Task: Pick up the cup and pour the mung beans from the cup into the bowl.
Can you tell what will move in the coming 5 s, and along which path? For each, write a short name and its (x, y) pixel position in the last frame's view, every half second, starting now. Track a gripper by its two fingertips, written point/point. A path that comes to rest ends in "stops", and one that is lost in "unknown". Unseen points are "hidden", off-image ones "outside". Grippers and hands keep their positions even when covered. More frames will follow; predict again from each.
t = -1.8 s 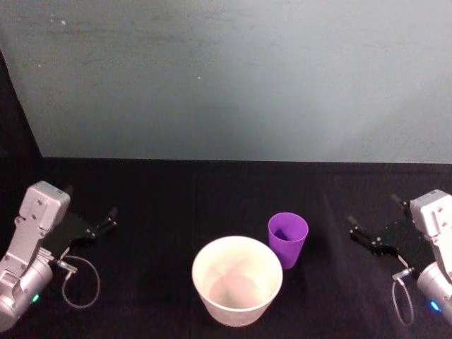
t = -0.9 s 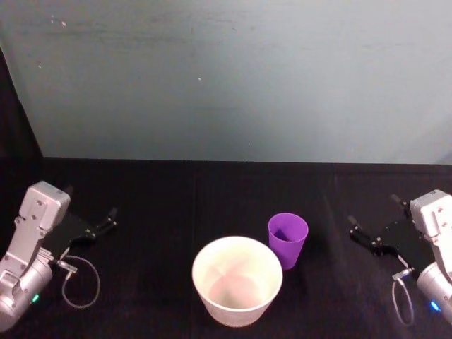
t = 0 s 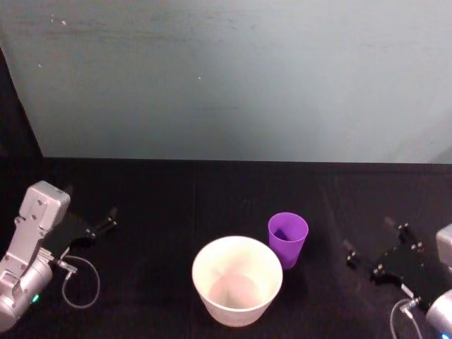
purple cup: (288, 240) (288, 240) (288, 240) (288, 240) (288, 240) (288, 240) (290, 239) (293, 234) (306, 206) (319, 170) (329, 147)
robot's right gripper: (347, 248)/(385, 226) (312, 269)/(344, 246) (288, 258)/(319, 235) (274, 253)/(304, 229) (269, 245)/(299, 222) (269, 245)/(299, 222) (272, 242)/(295, 224) (274, 241)/(296, 224) (289, 207)/(314, 189) (299, 170)/(326, 153) (310, 145)/(339, 126)

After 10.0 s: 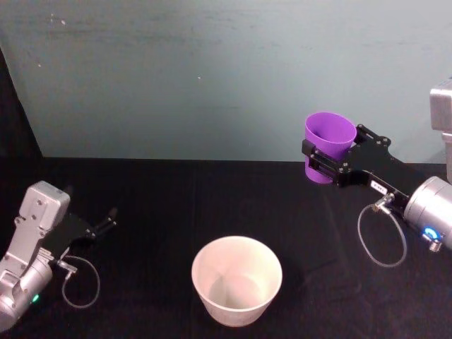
purple cup: (328, 147) (329, 152) (310, 187) (293, 208) (289, 221) (287, 227) (283, 229) (281, 229) (280, 225) (287, 217) (311, 193)
mung beans: hidden hidden (307, 210) (301, 216) (292, 227) (280, 237) (261, 255) (240, 282) (235, 290) stops
robot's right gripper: (308, 148)/(337, 130) (309, 154)/(337, 135) (296, 197)/(323, 175) (280, 227)/(301, 196) (282, 236)/(288, 202) (280, 243)/(277, 211) (279, 245)/(270, 217) (280, 244)/(264, 221) (282, 237)/(261, 219) (284, 231)/(274, 205) (302, 207)/(321, 174)

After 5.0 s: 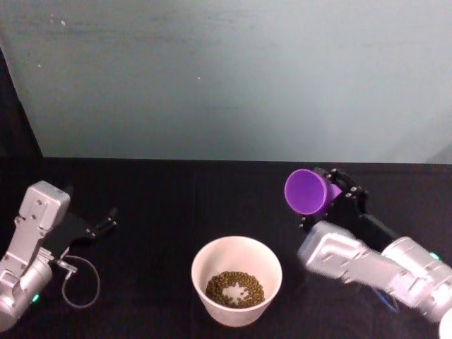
purple cup: (311, 193) (314, 198) (309, 221) (307, 228) (305, 227) (308, 235) (305, 238) (302, 240) stops
robot's right gripper: (302, 207)/(321, 174) (298, 210)/(324, 186) (292, 227)/(317, 208) (291, 231)/(315, 213) (287, 232)/(311, 211) (293, 240)/(316, 221) (289, 241)/(312, 224) (288, 242)/(313, 223) (285, 243)/(316, 219) (302, 221)/(340, 198) (362, 213)/(409, 200)

